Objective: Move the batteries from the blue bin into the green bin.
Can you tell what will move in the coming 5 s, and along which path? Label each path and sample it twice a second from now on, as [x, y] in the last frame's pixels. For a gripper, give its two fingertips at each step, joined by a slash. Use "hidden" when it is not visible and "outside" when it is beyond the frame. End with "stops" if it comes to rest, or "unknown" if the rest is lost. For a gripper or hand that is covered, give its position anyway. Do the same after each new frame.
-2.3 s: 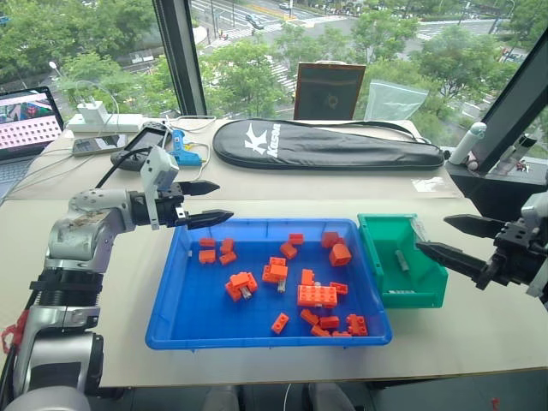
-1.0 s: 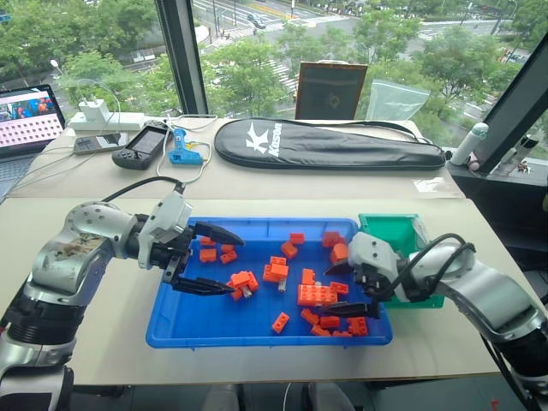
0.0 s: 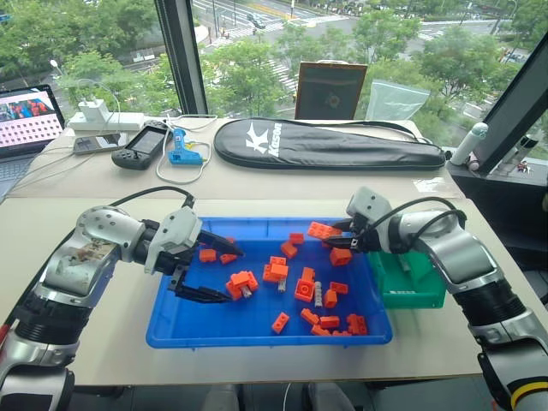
grey battery: [317, 292] [317, 292] [317, 292] [317, 292] [317, 292] [317, 292] [317, 292] [317, 292] [316, 289] [353, 279] [390, 269]
large orange brick: [325, 231] [317, 238] [312, 238] stops
small orange brick: [330, 298] [330, 298] [330, 298] [328, 294] [325, 245] [301, 235] [289, 242] stops
left gripper: [244, 254]/[233, 300] [250, 250]/[239, 296] [253, 248]/[241, 293] [249, 248]/[239, 291] [247, 250]/[238, 293] [246, 247]/[237, 290] [249, 245]/[241, 288] [251, 246]/[242, 289] [253, 245]/[245, 289] [265, 228]/[259, 271] [277, 211]/[274, 253]
right gripper: [330, 226]/[322, 241] [330, 246]/[327, 280] [330, 269]/[329, 307] [330, 280]/[327, 299] [327, 234]/[321, 247] [314, 231]/[309, 261] [314, 268]/[312, 302] [315, 273]/[311, 308] [316, 277]/[312, 302] [368, 250]/[357, 277] [419, 223]/[402, 251]

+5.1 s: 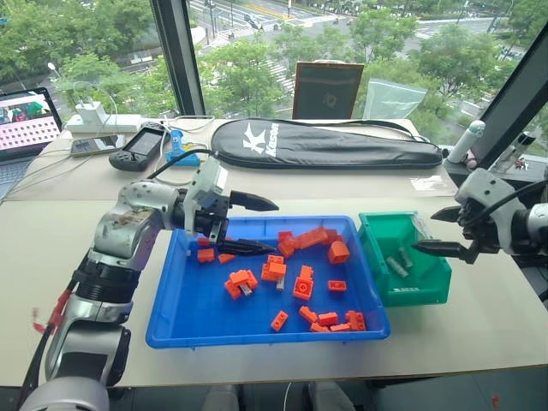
grey battery: [281, 277] [281, 277] [281, 277] [281, 277] [281, 277] [281, 277] [281, 277] [281, 277] [281, 277] [280, 276] [346, 224]
small orange brick: [278, 270] [278, 270] [278, 270] [278, 270] [278, 270] [277, 266] [305, 256] hidden hidden hidden [328, 256]
left gripper: [279, 208]/[277, 249] [261, 223]/[258, 263] [240, 239]/[237, 280] [229, 246]/[225, 288] [232, 245]/[228, 286] [233, 246]/[229, 286] [235, 244]/[232, 284] [237, 244]/[234, 283] [237, 244]/[234, 283] [235, 244]/[232, 283] [255, 212]/[255, 250]
right gripper: [430, 218]/[411, 246] [378, 227]/[366, 249] [316, 246]/[310, 258] [280, 251]/[277, 259] [277, 257]/[270, 279] [281, 259]/[274, 275] [305, 244]/[298, 261] [294, 245]/[285, 275] [283, 260]/[275, 292] [282, 265]/[275, 289] [349, 214]/[337, 236]

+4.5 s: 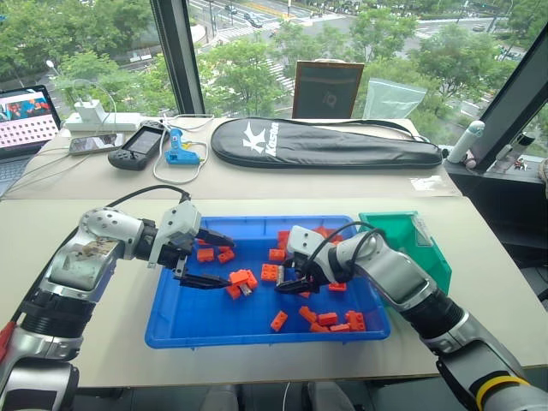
grey battery: [280, 276] [346, 224] [372, 238] [397, 251] [402, 254] [405, 257] [406, 258] hidden hidden [404, 256] [404, 256]
small orange brick: [240, 278] [247, 276] [243, 276] [240, 277] [239, 277] [239, 277] [239, 277] [267, 250] [294, 262] [299, 267] [298, 265]
left gripper: [235, 244]/[232, 283] [255, 212]/[255, 250] [261, 213]/[261, 250] [266, 213]/[266, 249] [241, 220]/[241, 257] [202, 232]/[204, 271] [191, 231]/[194, 271] [203, 228]/[206, 267] [211, 225]/[214, 263] [213, 223]/[215, 261] [213, 229]/[215, 267]
right gripper: [282, 265]/[275, 289] [349, 214]/[337, 236] [374, 218]/[360, 245] [399, 223]/[383, 253] [349, 226]/[341, 261] [277, 246]/[273, 282] [237, 263]/[236, 290] [265, 241]/[262, 257] [275, 235]/[272, 260] [246, 259]/[250, 289] [237, 266]/[242, 292]

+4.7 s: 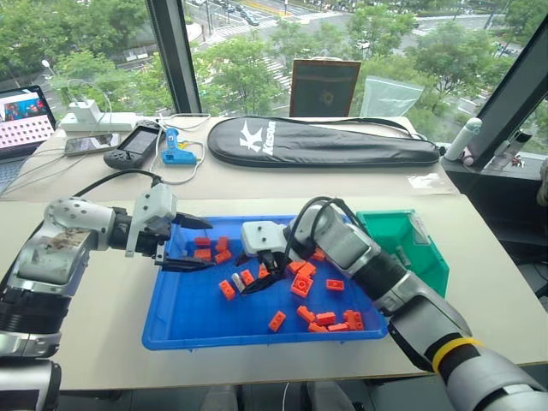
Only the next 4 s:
grey battery: [239, 283] [237, 281] [235, 279] [235, 279] [235, 279] [240, 274] [265, 265] [350, 253] [408, 264]
small orange brick: [247, 278] [247, 278] [249, 275] [256, 252] hidden hidden hidden hidden [256, 241]
left gripper: [213, 227]/[216, 265] [212, 230]/[215, 268] [212, 232]/[214, 270] [214, 229]/[216, 267] [214, 228]/[216, 266] [211, 229]/[214, 266] [213, 224]/[217, 260] [233, 198]/[243, 231] [252, 178]/[265, 209]
right gripper: [235, 265]/[241, 293] [238, 267]/[243, 291] [245, 266]/[248, 286] [257, 243]/[261, 271] [243, 252]/[250, 286] [232, 263]/[239, 294] [251, 258]/[256, 283] [340, 240]/[335, 265] [410, 216]/[397, 249]

